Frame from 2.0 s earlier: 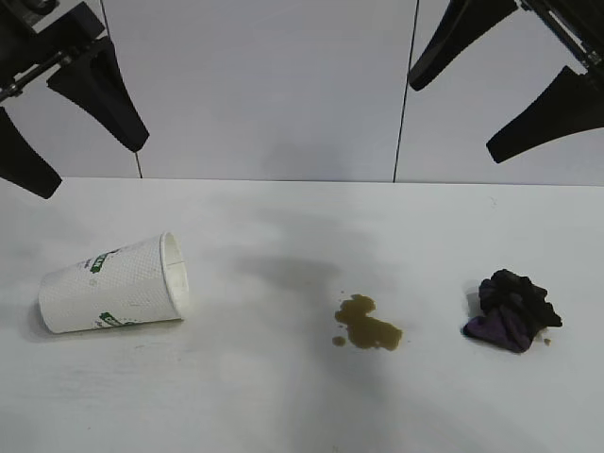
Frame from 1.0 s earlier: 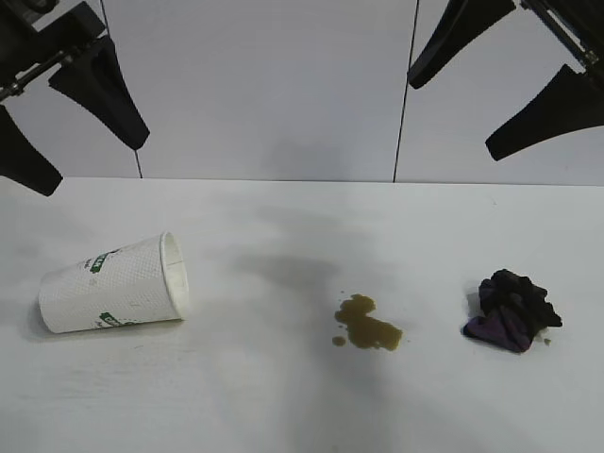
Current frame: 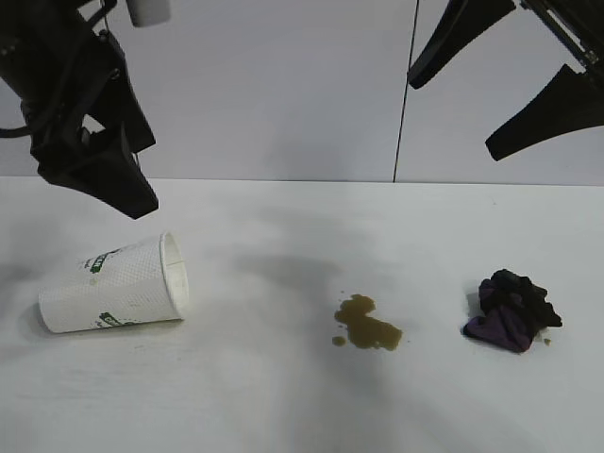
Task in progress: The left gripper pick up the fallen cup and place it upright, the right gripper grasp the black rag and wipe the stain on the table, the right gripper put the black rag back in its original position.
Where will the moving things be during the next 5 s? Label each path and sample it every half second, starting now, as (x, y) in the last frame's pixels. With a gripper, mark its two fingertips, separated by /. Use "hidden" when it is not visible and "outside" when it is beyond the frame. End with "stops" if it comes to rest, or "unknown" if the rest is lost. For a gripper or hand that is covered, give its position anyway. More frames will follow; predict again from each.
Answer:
white paper coffee cup: (116, 285) (116, 285) (116, 283) (117, 281) (118, 279) (118, 279) (119, 278) (133, 230) (164, 90) (103, 106) (109, 217)
robot's left gripper: (146, 167)/(140, 210) (148, 231)/(133, 285) (160, 270)/(152, 322) (161, 269)/(154, 320) (163, 268)/(156, 318) (163, 268)/(156, 318) (162, 272)/(156, 311) (175, 212)/(181, 246) (178, 40)/(183, 46) (102, 63)/(107, 75) (116, 184)/(123, 204)

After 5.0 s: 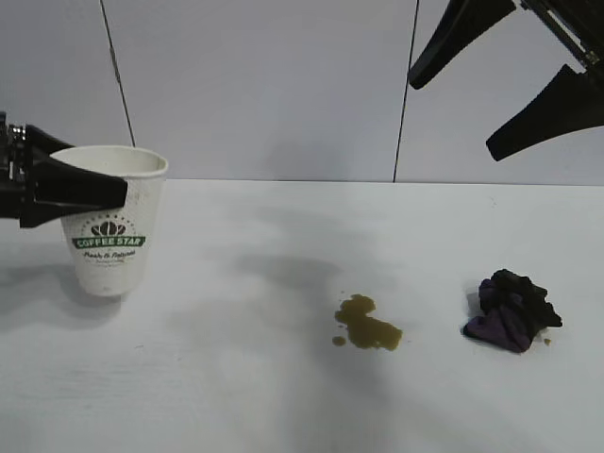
white paper coffee cup: (109, 217) (113, 247) (123, 249) (116, 251) stops
robot's left gripper: (116, 184)/(123, 204) (124, 215)/(127, 248) (125, 210)/(129, 246) (116, 231)/(123, 263) (90, 285)/(96, 317) outside outside stops
robot's right gripper: (431, 99)/(480, 142) (431, 98)/(480, 140) (431, 96)/(479, 138) (431, 96)/(479, 138) (431, 95)/(479, 137) (430, 94)/(478, 136) (430, 92)/(478, 134) (431, 96)/(479, 138) (436, 105)/(485, 145) (455, 129)/(505, 162) (459, 230)/(512, 233)

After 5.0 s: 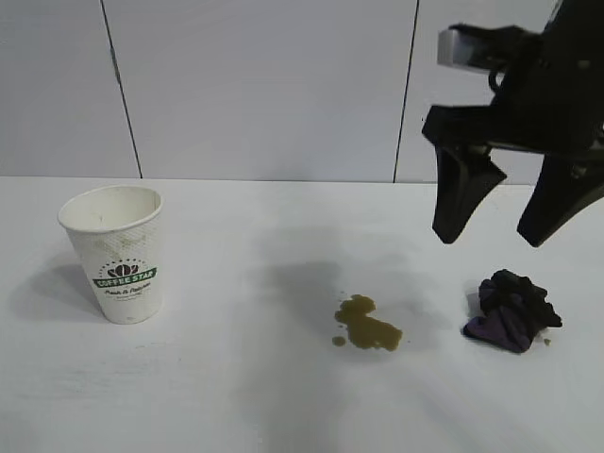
crumpled black rag: (512, 310) (512, 310) (512, 309) (499, 289) (436, 248) (316, 294) (350, 331) (410, 311) (335, 296) (332, 296) (421, 299)
robot's right gripper: (462, 237)/(514, 239) (483, 276)/(533, 269) (511, 301)/(560, 299) (511, 299)/(523, 299) (412, 236)/(425, 237) (310, 293)/(322, 293) (344, 332)/(355, 329) (431, 312)/(442, 310) (302, 286)/(314, 286) (318, 294)/(329, 294) (434, 310)/(445, 309)

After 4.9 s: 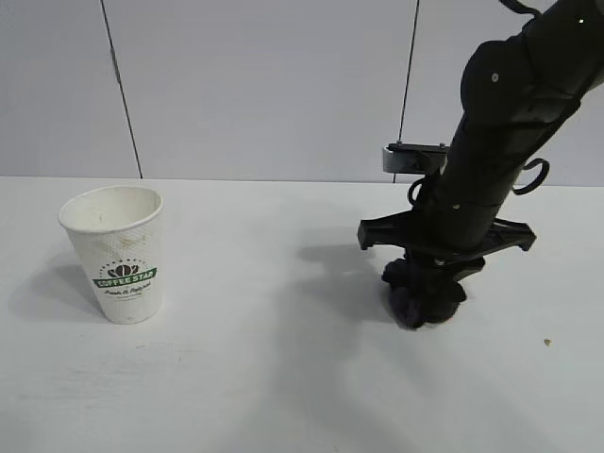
crumpled black rag: (424, 292) (405, 339) (524, 332) (566, 310) (395, 313) (384, 314) (377, 315) stops
robot's right gripper: (421, 303)/(432, 302) (398, 343)/(409, 341) (520, 338)/(531, 335) (564, 314)/(575, 313) (384, 316)/(395, 316) (358, 301)/(393, 300) (399, 216)/(443, 215) outside outside stops

